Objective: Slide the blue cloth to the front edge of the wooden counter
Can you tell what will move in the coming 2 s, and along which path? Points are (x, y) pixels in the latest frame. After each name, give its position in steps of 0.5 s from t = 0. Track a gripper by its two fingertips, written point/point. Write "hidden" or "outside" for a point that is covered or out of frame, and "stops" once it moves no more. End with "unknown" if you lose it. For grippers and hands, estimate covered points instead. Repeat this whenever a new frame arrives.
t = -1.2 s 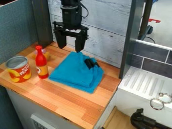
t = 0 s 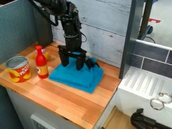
blue cloth: (78, 73) (79, 73) (79, 84) (78, 95) (79, 97)
black robot gripper: (65, 67)/(78, 70) (67, 72)/(81, 76) (67, 85)/(81, 89) (64, 97)/(80, 101) (65, 98)/(82, 102)

